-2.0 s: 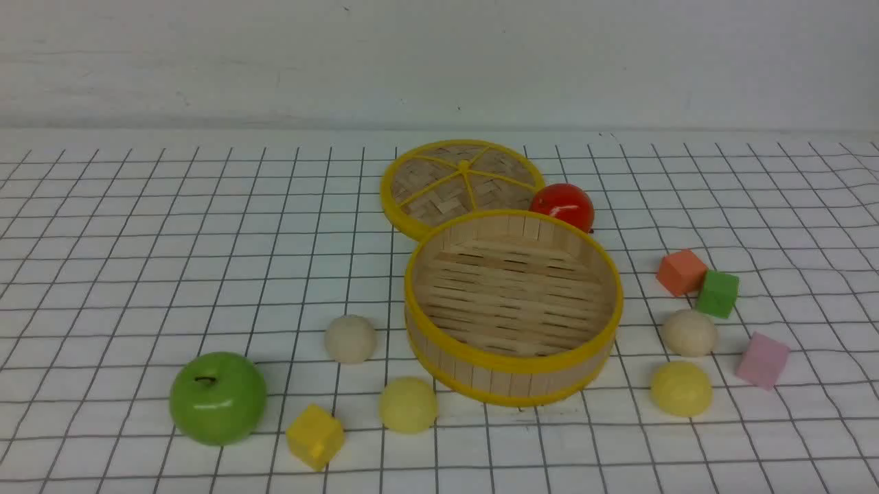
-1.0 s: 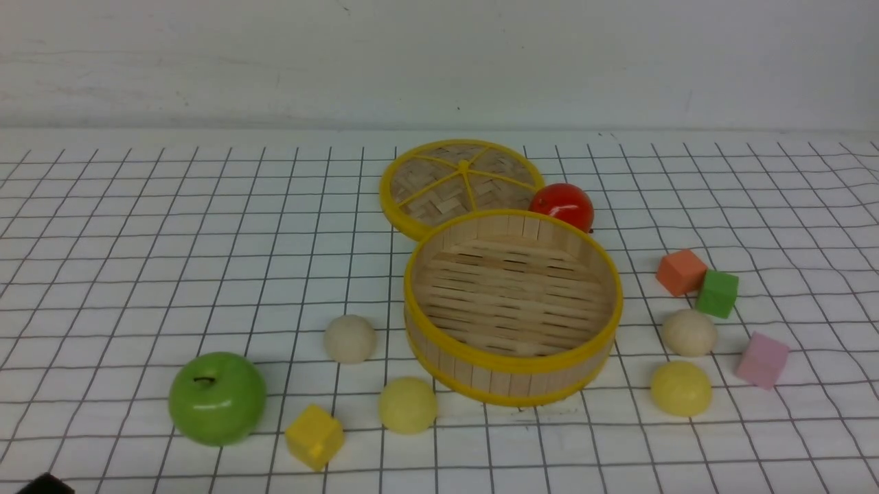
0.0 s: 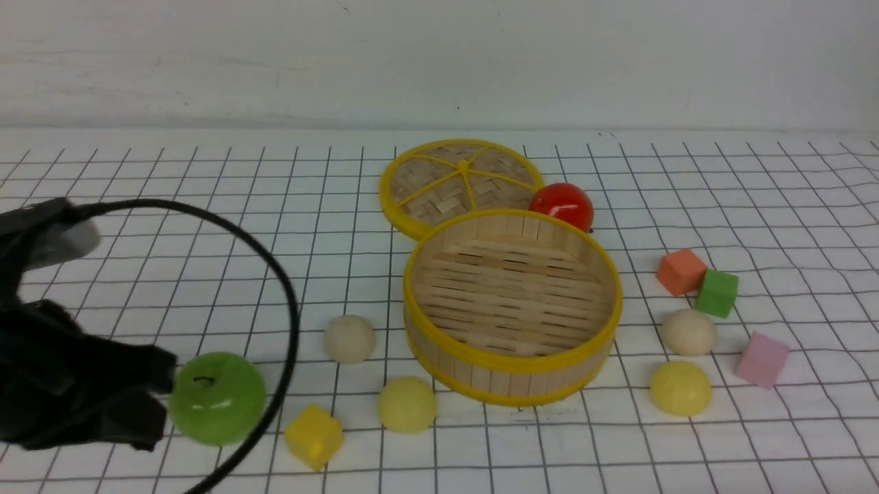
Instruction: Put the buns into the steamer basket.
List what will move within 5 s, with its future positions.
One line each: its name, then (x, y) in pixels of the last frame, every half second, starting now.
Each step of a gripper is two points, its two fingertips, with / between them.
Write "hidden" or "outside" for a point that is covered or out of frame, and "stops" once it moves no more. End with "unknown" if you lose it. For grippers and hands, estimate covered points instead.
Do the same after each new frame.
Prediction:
yellow bun: (408, 405) (408, 405) (408, 405) (408, 405) (429, 348) (469, 318) (489, 320) stops
white bun: (350, 339) hidden (350, 339) (350, 339) (350, 339) (350, 339) (350, 339) (350, 339) (350, 339) (350, 339) (366, 318)
robot's left gripper: (149, 427)/(149, 427) (367, 391)/(367, 391) (407, 374)/(430, 383) (404, 387)/(427, 396) (402, 376)/(402, 376) (493, 274)/(493, 274) (477, 283)/(516, 298) (327, 314)/(340, 317) (339, 311)/(366, 317) (340, 322)/(363, 328) (354, 287)/(354, 287)

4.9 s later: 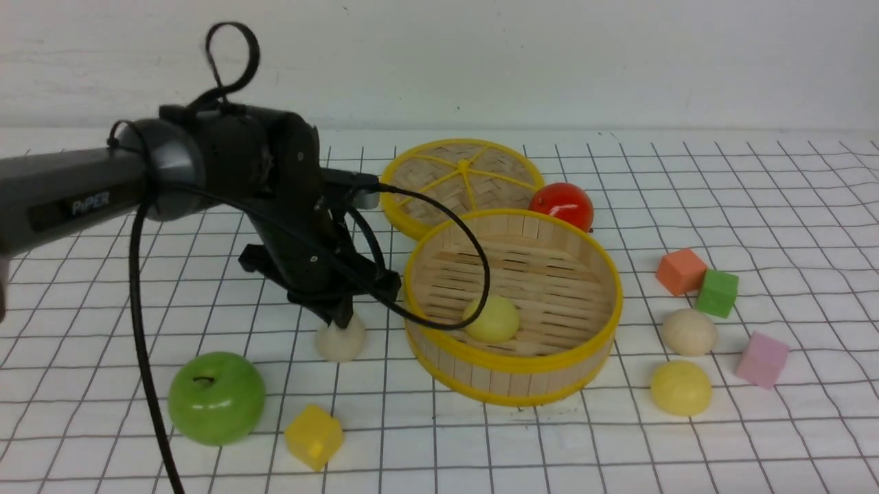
white bun: (341, 338) (467, 237) (466, 273) stops
yellow bun: (681, 388) (681, 388) (681, 388) (681, 388) (681, 388) (681, 388) (681, 388) (681, 388) (681, 388) (684, 384) (693, 361)
robot's left gripper: (347, 316)/(347, 316) (470, 221)/(470, 221) (449, 247)/(486, 257) (446, 101)/(446, 101) (307, 259)/(307, 259) (219, 478)/(219, 478) (214, 459)/(214, 459) stops
robot's right gripper: outside outside outside outside outside outside (781, 413)/(784, 413) (671, 369)/(699, 364) (667, 368)/(694, 364) (680, 371)/(691, 369) (694, 356)/(696, 355)

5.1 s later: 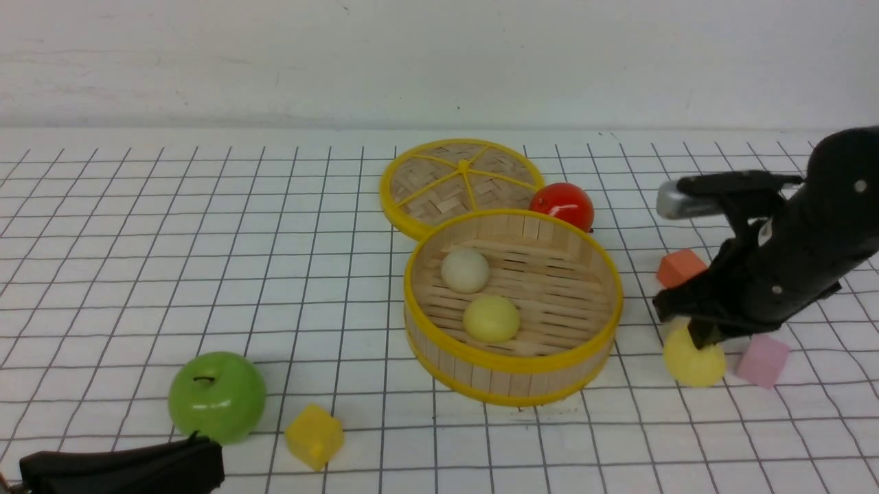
yellow bun: (695, 357) (567, 285) (560, 309) stops
white bun: (689, 332) (689, 332) (689, 332) (688, 332) (687, 332) (648, 316) (583, 288) (518, 261) stops
robot's right gripper: (693, 332)/(695, 332) (572, 264)/(574, 264) (545, 281)/(581, 274) (706, 311)/(728, 309) (682, 312)/(709, 312) (691, 318)/(699, 318) (611, 207)/(613, 207) (514, 247)/(528, 247) (562, 196)/(598, 192) (784, 319)/(784, 319) outside

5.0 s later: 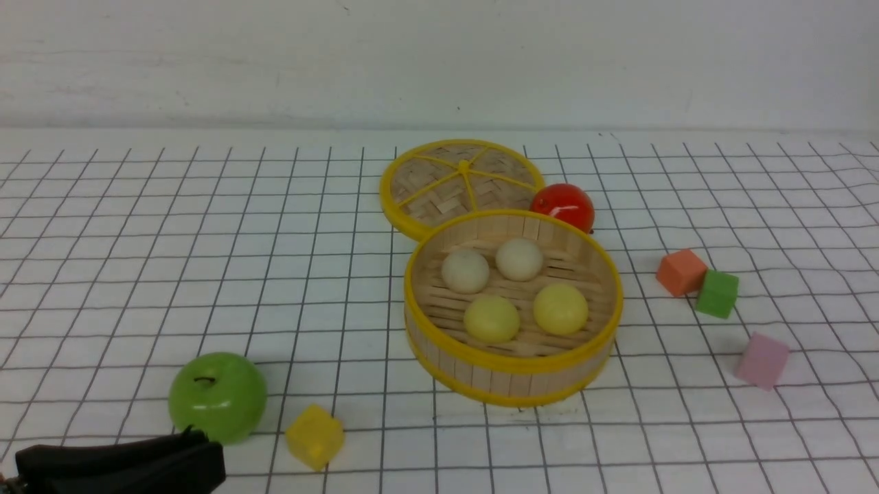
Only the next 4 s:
robot's left gripper: (207, 452)/(218, 461) (206, 451)/(218, 461) (206, 452)/(220, 464) (201, 439)/(216, 451) outside outside stops

